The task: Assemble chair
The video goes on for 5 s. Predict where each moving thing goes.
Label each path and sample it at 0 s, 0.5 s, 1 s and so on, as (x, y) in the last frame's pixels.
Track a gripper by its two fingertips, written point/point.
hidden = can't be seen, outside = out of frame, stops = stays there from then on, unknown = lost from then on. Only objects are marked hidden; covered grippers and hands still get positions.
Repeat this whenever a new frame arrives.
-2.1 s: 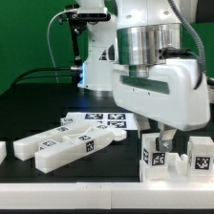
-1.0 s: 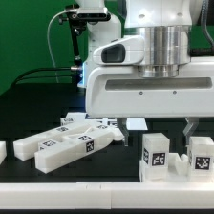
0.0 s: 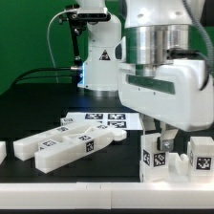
gripper: (153, 143)/(163, 148) (151, 142)/(165, 150) (139, 141)/(178, 148) (133, 145)/(178, 145) (146, 144)/(165, 146) (151, 141)/(162, 146) (158, 141)/(159, 148) (148, 140)/(170, 151) (141, 141)/(177, 150) (143, 146)/(169, 150) (148, 145)/(162, 150)

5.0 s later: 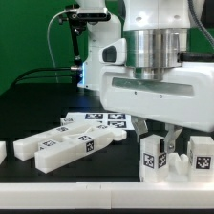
gripper: (148, 145)/(162, 150) (156, 145)/(157, 151) (156, 139)/(158, 153) (160, 125)/(168, 138) (151, 126)/(170, 137) (143, 125)/(177, 132) (133, 132)/(173, 134) (130, 135)/(171, 135) (123, 150)/(165, 152) (128, 168)/(169, 171) (132, 173)/(168, 175)

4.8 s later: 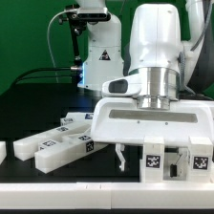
white chair leg: (153, 159) (154, 160) (151, 158) (145, 148) (137, 133) (143, 131) (139, 141) (136, 148) (140, 157) (149, 165) (150, 167)
white chair leg: (200, 160) (201, 161) (198, 160) (191, 150) (184, 133) (188, 132) (182, 142) (178, 150) (182, 160) (192, 168) (193, 171)
white chair seat: (175, 173) (176, 173) (172, 172) (166, 160) (160, 140) (161, 123) (157, 123) (154, 126) (158, 135) (166, 144) (168, 145)
gripper: (130, 172)/(170, 175) (139, 174)/(154, 175) (141, 174)/(143, 174) (118, 145)/(120, 145) (126, 134)/(128, 134) (130, 121)/(132, 121) (124, 118)/(126, 118) (125, 125)/(127, 125) (127, 135)/(129, 135) (137, 145)/(138, 146) (142, 144)/(143, 144)

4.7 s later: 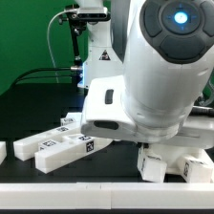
white chair leg: (153, 167) (148, 167) (142, 168) (140, 169) stops
white chair leg: (196, 171) (190, 172) (185, 173) (182, 174) stops
gripper: (140, 145)/(142, 146) (136, 144)/(146, 145) (122, 142)/(157, 146) (107, 129)/(149, 132) (102, 126)/(146, 128) (61, 123)/(100, 123) (66, 125)/(104, 126) (57, 129)/(90, 132) (58, 126)/(82, 133) (58, 129)/(82, 136) (62, 138)/(86, 147)

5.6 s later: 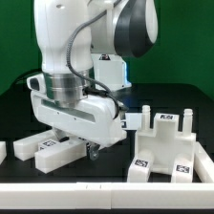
white chair leg: (140, 169) (140, 169) (140, 169) (140, 169) (140, 169) (140, 169) (140, 169) (140, 169) (138, 169) (135, 168) (132, 168)
white chair leg: (182, 174) (182, 174) (182, 174) (182, 174) (182, 174) (182, 174) (182, 174) (182, 174) (181, 174) (176, 174) (172, 174)
white chair seat: (165, 144) (165, 144) (165, 144) (165, 144) (165, 144) (165, 144) (165, 144) (165, 144) (164, 144) (161, 144) (159, 144)
white chair backrest: (71, 142) (73, 143) (69, 139) (78, 108) (96, 90) (121, 85) (155, 85) (169, 90) (166, 98) (163, 104) (161, 109)
gripper: (65, 147)/(89, 157) (72, 151)/(83, 155) (67, 146)/(78, 150) (85, 110)/(97, 111) (103, 97)/(117, 98) (138, 90)/(156, 91) (158, 90)/(175, 91) (182, 96)/(200, 98) (179, 104)/(197, 105) (177, 107)/(195, 108) (173, 116)/(190, 118)

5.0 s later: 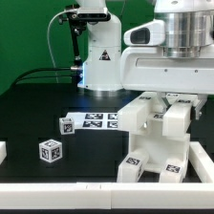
white chair leg: (132, 168) (126, 168) (120, 169) stops
white chair leg: (172, 174) (166, 174) (160, 175) stops
white chair seat: (159, 144) (154, 144) (148, 144) stops
white chair backrest: (161, 109) (156, 115) (150, 121) stops
gripper: (173, 116)/(190, 118) (166, 117)/(195, 119) (160, 113)/(200, 115) (154, 85)/(196, 86) (130, 81)/(172, 80) (93, 86)/(134, 82) (69, 94)/(109, 91) (58, 104)/(98, 101) (41, 114)/(77, 111) (33, 122)/(69, 119) (24, 130)/(60, 128)

